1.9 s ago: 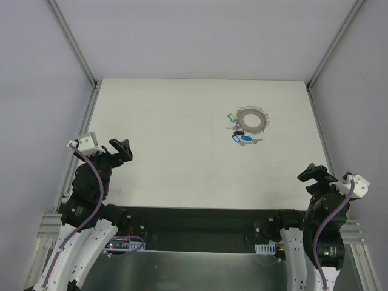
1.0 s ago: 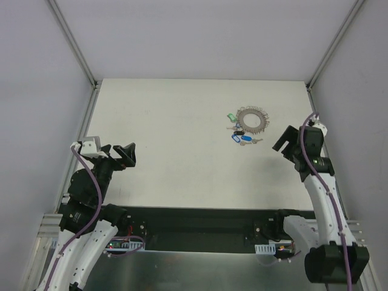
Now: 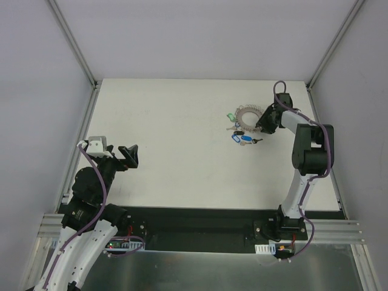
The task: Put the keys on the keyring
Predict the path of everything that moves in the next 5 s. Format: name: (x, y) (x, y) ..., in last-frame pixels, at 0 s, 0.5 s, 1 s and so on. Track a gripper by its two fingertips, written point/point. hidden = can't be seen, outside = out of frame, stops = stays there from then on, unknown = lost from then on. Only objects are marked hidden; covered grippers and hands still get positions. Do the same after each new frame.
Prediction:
metal keyring disc with tagged keys: (250, 119) (235, 110) (192, 122) (195, 142) (203, 152) (202, 151) (200, 152) (200, 153) stops
robot's right gripper: (257, 126)/(261, 130) (242, 120)/(243, 120) (198, 132)/(198, 132) (207, 143)/(207, 143) (219, 157)/(219, 157) (218, 147)/(218, 147) (206, 155)/(206, 155) (212, 162)/(212, 162) (213, 159)/(224, 158) (203, 157)/(208, 156) (203, 164)/(207, 163)

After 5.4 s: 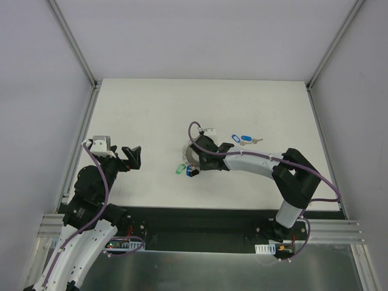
metal keyring disc with tagged keys: (199, 155) (199, 155) (198, 154) (198, 153) (199, 155) (199, 162) (196, 165) (195, 174) (196, 174) (194, 170) (192, 173)
robot's left gripper: (116, 144)/(140, 146) (116, 144)/(140, 146) (116, 144)/(140, 146) (117, 144)/(140, 146) (134, 143)/(155, 151) (166, 141)/(177, 159) (185, 142)/(187, 161) (190, 156)/(190, 166) (193, 160)/(193, 163) stops
robot's right gripper: (204, 165)/(207, 164) (207, 168)/(210, 168) (206, 169)/(208, 169) (207, 167)/(207, 167) (208, 149)/(208, 149) (205, 152)/(205, 152) (200, 158)/(200, 158) (196, 163)/(196, 163) (195, 164)/(195, 164) (195, 164)/(195, 164) (198, 162)/(206, 148)

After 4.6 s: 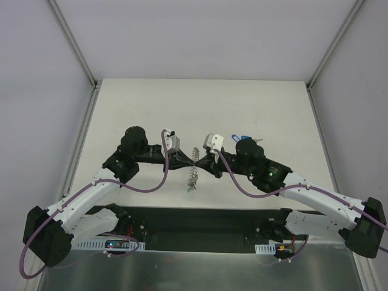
key with solid blue tag: (252, 139) (252, 139) (252, 139) hidden hidden hidden (252, 139) (252, 149) (249, 165) (235, 176) (221, 176)
robot's left gripper: (195, 163)/(195, 163) (194, 161)/(194, 161) (194, 160)/(194, 160) (191, 159)/(191, 159) stops
robot's right gripper: (195, 164)/(195, 164) (202, 157)/(214, 142) (228, 145)/(250, 138) (244, 145)/(260, 142) (247, 144)/(254, 142) (250, 141)/(253, 140) (251, 140)/(253, 139) (255, 137)/(255, 137) (253, 157)/(253, 157) (235, 180)/(235, 180) (216, 173)/(216, 173)

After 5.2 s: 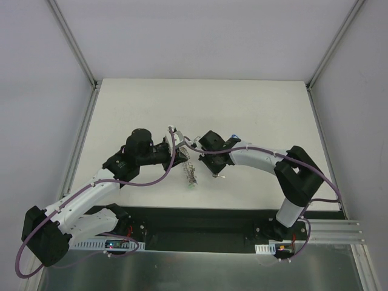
metal keyring disc with tagged keys: (189, 167) (189, 167) (189, 167) (188, 167) (189, 167) (189, 169) (190, 175) (192, 180) (192, 181) (194, 184) (195, 185)
key with solid blue tag: (216, 174) (215, 170) (214, 167) (212, 167) (210, 169) hidden hidden (211, 173) (207, 178) (204, 180) (201, 180)
robot's left gripper: (188, 158)/(189, 158) (189, 158)/(189, 158) (189, 158)/(189, 158) (189, 158)/(189, 158) (188, 158)/(189, 159) (188, 159)/(188, 159) (188, 161)/(189, 162) (192, 173)/(192, 173) (193, 175)/(193, 175) (195, 177)/(195, 178) (196, 178)/(196, 178)
robot's right gripper: (213, 171)/(213, 171) (208, 169)/(212, 165) (215, 176)/(222, 170) (211, 172)/(215, 169) (212, 172)/(214, 170) (213, 171)/(213, 171) (217, 169)/(217, 169) (214, 172)/(214, 172) (207, 175)/(207, 175) (203, 177)/(203, 177) (202, 178)/(202, 178)

